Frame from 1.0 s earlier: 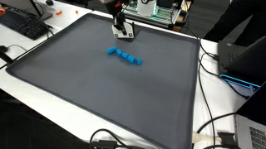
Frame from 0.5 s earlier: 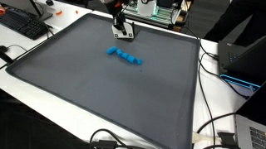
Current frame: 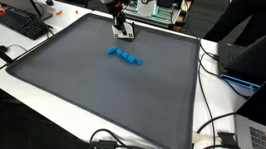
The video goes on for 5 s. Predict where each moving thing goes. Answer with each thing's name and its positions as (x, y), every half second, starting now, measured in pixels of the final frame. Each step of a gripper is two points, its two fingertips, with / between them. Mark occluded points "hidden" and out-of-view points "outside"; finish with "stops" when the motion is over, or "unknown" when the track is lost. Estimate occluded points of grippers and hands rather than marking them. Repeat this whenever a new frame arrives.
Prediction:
gripper: (126, 34)/(126, 35) (125, 34)/(125, 34) (125, 32)/(125, 32) (126, 33)/(126, 33) (127, 33)/(127, 34) (126, 34)/(125, 34) (125, 34)/(125, 35) (126, 35)/(125, 36) (126, 35)/(125, 36) (127, 33)/(125, 38) (125, 29)/(122, 36)

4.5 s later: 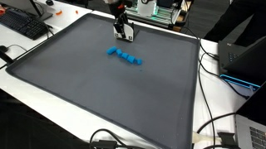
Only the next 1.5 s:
gripper: (127, 33)/(125, 38) (125, 29)/(122, 36) (123, 21)/(122, 28) (118, 9)/(122, 17)

